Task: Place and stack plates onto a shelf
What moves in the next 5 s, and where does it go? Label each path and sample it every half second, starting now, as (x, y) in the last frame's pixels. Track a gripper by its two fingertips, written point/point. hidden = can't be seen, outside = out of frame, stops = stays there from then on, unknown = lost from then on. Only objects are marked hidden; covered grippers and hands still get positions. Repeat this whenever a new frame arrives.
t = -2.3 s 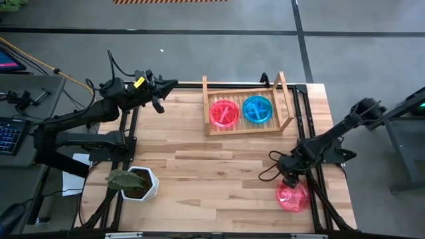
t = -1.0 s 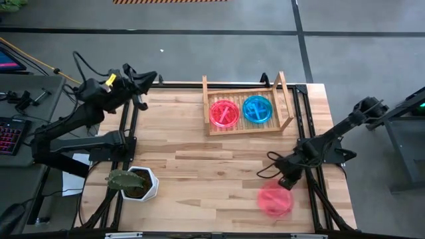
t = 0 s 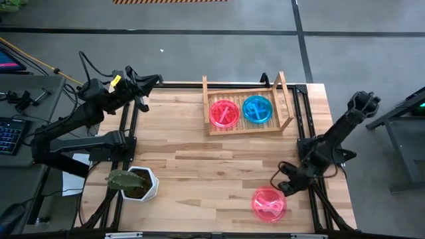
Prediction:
translucent pink plate: (269, 204) (263, 203) (258, 203) (245, 185) (235, 136) (230, 114) (224, 113) stops
robot's left gripper: (159, 76)/(159, 76) (160, 77)/(160, 77) (160, 77)/(160, 77) (160, 77)/(160, 77) (160, 77)/(160, 77) (160, 77)/(160, 77) (160, 77)/(160, 77) (160, 77)/(160, 77) (160, 77)/(160, 77) (170, 87)/(170, 87) (179, 121)/(179, 121)
robot's right gripper: (285, 196)/(289, 194) (279, 201)/(285, 199) (277, 199)/(277, 199) (263, 191)/(263, 191) (249, 137)/(249, 137) (244, 113)/(244, 113) (238, 114)/(238, 114) (233, 113)/(239, 115) (235, 105)/(241, 104) (240, 103)/(242, 99) (240, 106)/(240, 105)

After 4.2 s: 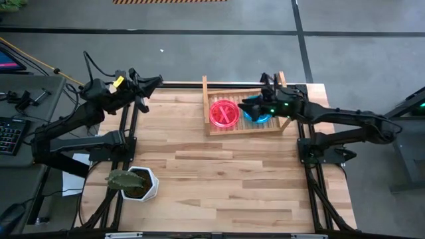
robot's left gripper: (162, 78)/(162, 78) (178, 101)/(178, 101) (172, 121)/(172, 121) (163, 122)/(163, 122) (166, 132)/(166, 132) (163, 135)/(163, 135) (168, 142)/(168, 142) stops
robot's right gripper: (238, 105)/(242, 101) (240, 104)/(241, 102) (240, 108)/(240, 108) (240, 110)/(240, 110) (240, 111)/(240, 111) (240, 111)/(240, 111) (241, 121)/(241, 121) (258, 137)/(258, 137) (265, 149)/(265, 149) (267, 146)/(267, 146) (267, 143)/(267, 143)

